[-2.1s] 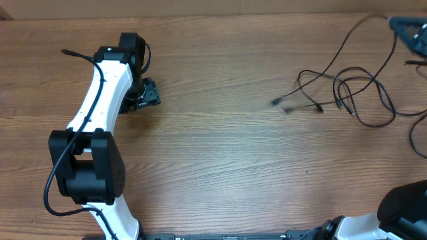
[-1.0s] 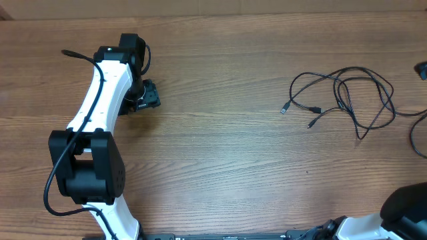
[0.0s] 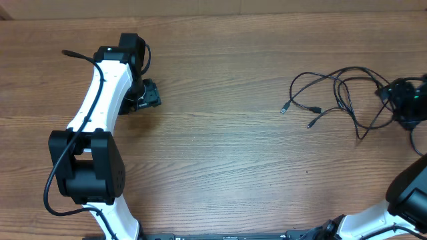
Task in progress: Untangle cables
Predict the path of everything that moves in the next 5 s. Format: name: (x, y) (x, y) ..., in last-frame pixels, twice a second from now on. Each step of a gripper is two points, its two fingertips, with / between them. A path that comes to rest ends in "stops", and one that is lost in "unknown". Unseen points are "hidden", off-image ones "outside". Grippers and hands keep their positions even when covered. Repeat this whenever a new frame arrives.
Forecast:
thin black cable with silver USB plug: (343, 98) (368, 91) (382, 93) (388, 102) (395, 111) stops
coiled black cable: (350, 97) (350, 97) (350, 97) (350, 97) (351, 97) (351, 97) (351, 97) (351, 97) (351, 97) (353, 99) (366, 101)
robot's right gripper: (376, 94)/(391, 114) (389, 91)/(389, 91) outside outside outside (359, 62)/(383, 73) (307, 108)/(334, 107) (297, 109)/(321, 100) (299, 116)/(316, 111) (311, 118)/(311, 118) (362, 112)/(362, 112)

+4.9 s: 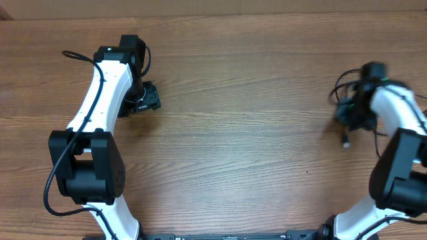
coiled black cable: (365, 101) (372, 101) stops
robot's left gripper: (131, 115)/(153, 109) (131, 115)/(154, 109) (133, 104)/(157, 99) (132, 128)/(161, 122) (127, 132)/(157, 126) (110, 143)/(147, 135) (107, 148)/(145, 139) stops
robot's right gripper: (345, 122)/(345, 122) (393, 106)/(402, 115) (338, 86)/(355, 98) (277, 102)/(306, 106) (281, 111)/(312, 115) (299, 119)/(334, 118) (300, 120)/(336, 120) (294, 121)/(328, 121) (302, 117)/(338, 116) (307, 128)/(344, 122) (308, 132)/(346, 124)

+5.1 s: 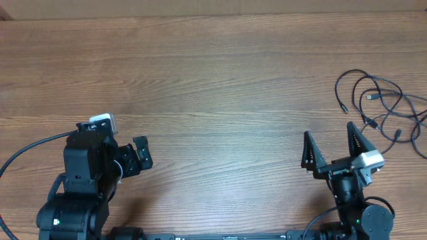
robot's left gripper: (108, 148)/(145, 139) (108, 148)/(145, 139) (108, 148)/(145, 139) (108, 148)/(145, 139) (108, 148)/(145, 139) (115, 138)/(150, 134) (119, 135)/(154, 136) (123, 137)/(159, 140) stops
robot's right gripper: (309, 132)/(346, 123) (305, 133)/(342, 124) (288, 143)/(321, 132) stops

